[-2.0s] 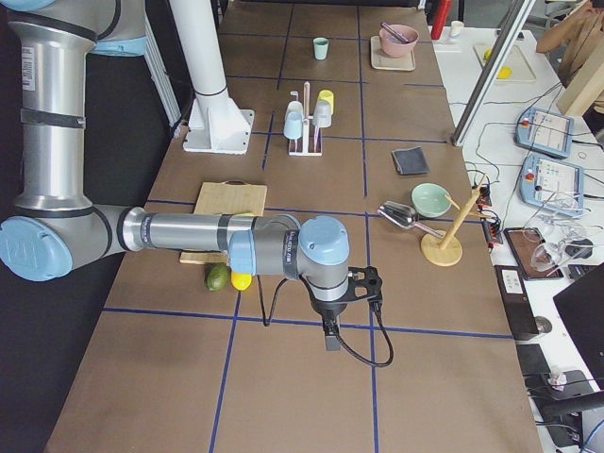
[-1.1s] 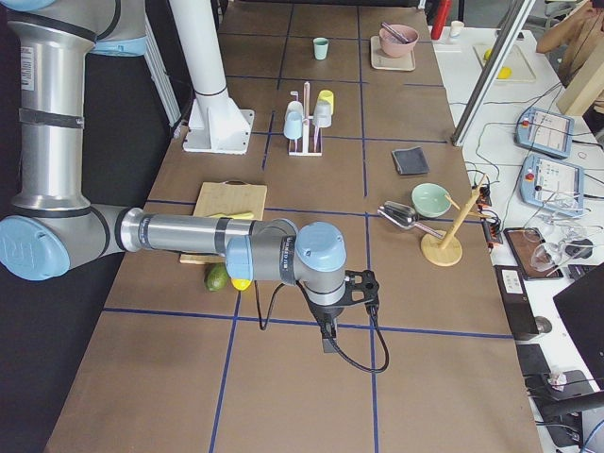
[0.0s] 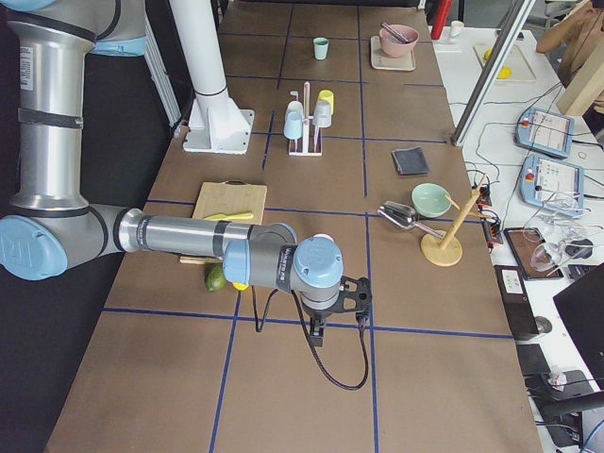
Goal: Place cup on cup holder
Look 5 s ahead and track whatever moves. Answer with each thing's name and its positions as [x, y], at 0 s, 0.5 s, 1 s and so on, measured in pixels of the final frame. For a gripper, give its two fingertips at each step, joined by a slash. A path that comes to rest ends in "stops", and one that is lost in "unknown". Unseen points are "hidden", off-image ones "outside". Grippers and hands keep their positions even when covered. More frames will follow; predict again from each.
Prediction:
robot's left gripper: outside outside outside [351, 20]/[346, 28] [346, 39]/[341, 47] [339, 47]/[333, 55] [332, 48]/[327, 56] [324, 51]/[319, 60] [320, 49]/[316, 59] stops
robot's right gripper: [322, 300]/[319, 336] [316, 304]/[312, 340] [314, 304]/[310, 340] [314, 299]/[312, 333] [311, 301]/[312, 335] [310, 303]/[311, 338] [310, 305]/[311, 340] [310, 306]/[310, 341] [318, 297]/[321, 331] [337, 263]/[345, 291] [348, 232]/[360, 255]

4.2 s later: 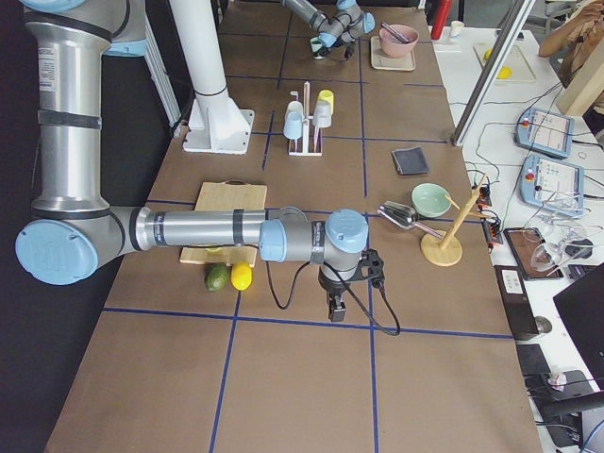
mint green cup: [319, 48] [318, 47] [321, 45] [328, 42] [338, 40] [348, 39] [347, 40] [344, 42] [336, 45] [324, 53] [313, 62]
robot's left gripper: [318, 49]/[314, 58] [316, 50]/[312, 57] [317, 49]/[314, 55] [325, 43]/[320, 49] [334, 39]/[328, 44] [348, 44]/[339, 47] [354, 44]/[343, 47] [349, 51]/[336, 53] [345, 51]/[331, 56] [331, 55]/[316, 60] [310, 64]/[296, 69]
robot's right gripper: [326, 285]/[332, 317] [345, 245]/[354, 271] [350, 228]/[362, 249] [344, 220]/[358, 238] [331, 226]/[350, 242] [328, 235]/[349, 249] [329, 235]/[350, 249] [324, 232]/[343, 248] [316, 233]/[336, 249] [315, 239]/[337, 253] [311, 241]/[333, 256]

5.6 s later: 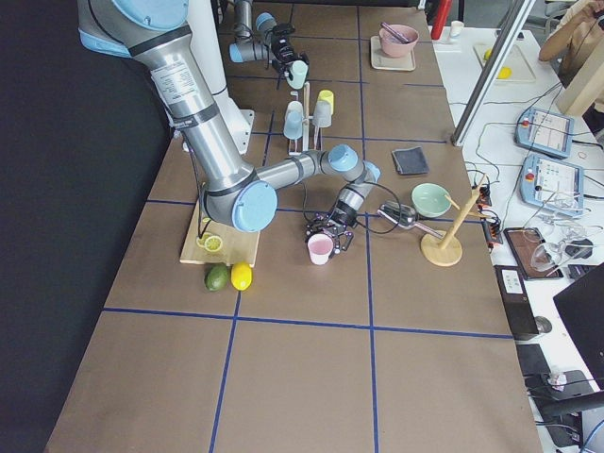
mint green cup: [297, 75] [298, 80] [297, 85] [296, 91] [295, 97] stops
pink cup: [320, 249] [319, 248] [332, 228] [347, 204] [363, 180] hidden hidden hidden hidden hidden hidden
robot's left gripper: [308, 78]/[294, 82] [308, 83]/[294, 87] [307, 87]/[293, 91] [305, 88]/[292, 92] [307, 86]/[288, 91] [309, 80]/[290, 86] [322, 42]/[303, 50] [340, 32]/[322, 44] [353, 32]/[338, 46] stops
robot's right gripper: [306, 245]/[328, 259] [307, 247]/[327, 259] [312, 240]/[328, 250] [333, 214]/[348, 224] [357, 182]/[371, 192] [368, 141]/[382, 151] [351, 105]/[365, 113] [327, 94]/[342, 102] [324, 99]/[339, 106] stops

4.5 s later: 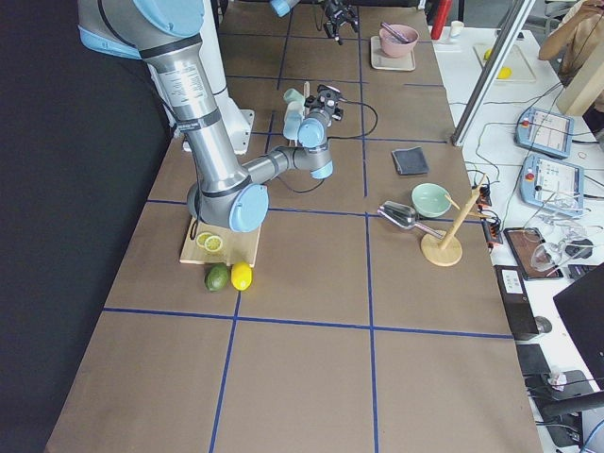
robot's left gripper: [357, 35]/[343, 47] [353, 34]/[342, 45] [346, 26]/[339, 37] [352, 11]/[347, 21] [348, 5]/[343, 13] outside/[338, 3] outside outside outside outside outside
robot's right gripper: [321, 98]/[336, 105] [321, 100]/[336, 107] [320, 101]/[336, 109] [316, 100]/[337, 110] [326, 94]/[347, 104] [345, 106]/[364, 122] [364, 145]/[377, 167] [367, 221]/[367, 249] [343, 270]/[334, 299] [328, 278]/[321, 309] [318, 284]/[316, 317]

